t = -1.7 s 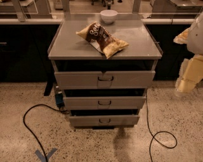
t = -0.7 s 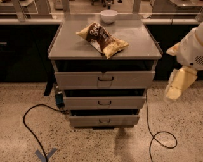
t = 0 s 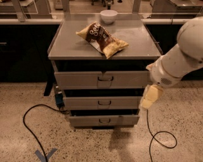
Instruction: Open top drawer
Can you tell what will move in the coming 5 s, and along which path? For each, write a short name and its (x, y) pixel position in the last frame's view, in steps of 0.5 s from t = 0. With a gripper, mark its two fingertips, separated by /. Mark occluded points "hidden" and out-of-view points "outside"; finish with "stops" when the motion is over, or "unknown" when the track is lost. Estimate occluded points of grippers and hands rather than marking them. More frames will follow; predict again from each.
robot gripper: (147, 68)/(143, 108) (136, 71)/(131, 109) (132, 72)/(126, 109) (128, 71)/(122, 108) (119, 68)/(114, 104) (121, 71)/(115, 104) (123, 74)/(115, 104) (122, 72)/(115, 100) (121, 71)/(114, 98) (121, 70)/(113, 97) (121, 69)/(113, 95)

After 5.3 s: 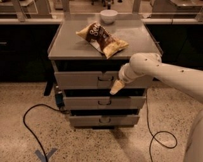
grey top drawer: (105, 76) (105, 76) (105, 76) (105, 76) (105, 77) (105, 78) (105, 78) (105, 81) (105, 82) (105, 82) (105, 85)
robot gripper: (121, 67)/(112, 93) (121, 69)/(111, 93) (121, 69)/(112, 93) (122, 69)/(112, 93) (122, 70)/(112, 94) (123, 71)/(112, 95) (123, 72)/(113, 97) (124, 75)/(114, 99) (124, 76)/(114, 100) (124, 76)/(113, 101) (125, 80)/(115, 105)

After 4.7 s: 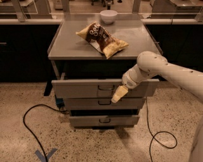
grey top drawer: (105, 82) (105, 86) (105, 88) (105, 89) (106, 90) (106, 95) (106, 95) (106, 97) (106, 100) (107, 103) (107, 103)
robot gripper: (124, 77)/(114, 101) (125, 82)/(116, 107) (125, 83)/(116, 109) (125, 84)/(116, 110) (125, 86)/(117, 112) (126, 91)/(118, 119) (126, 92)/(118, 121) (126, 96)/(119, 124) (129, 102)/(121, 133) (133, 107)/(124, 141) (132, 108)/(123, 143)

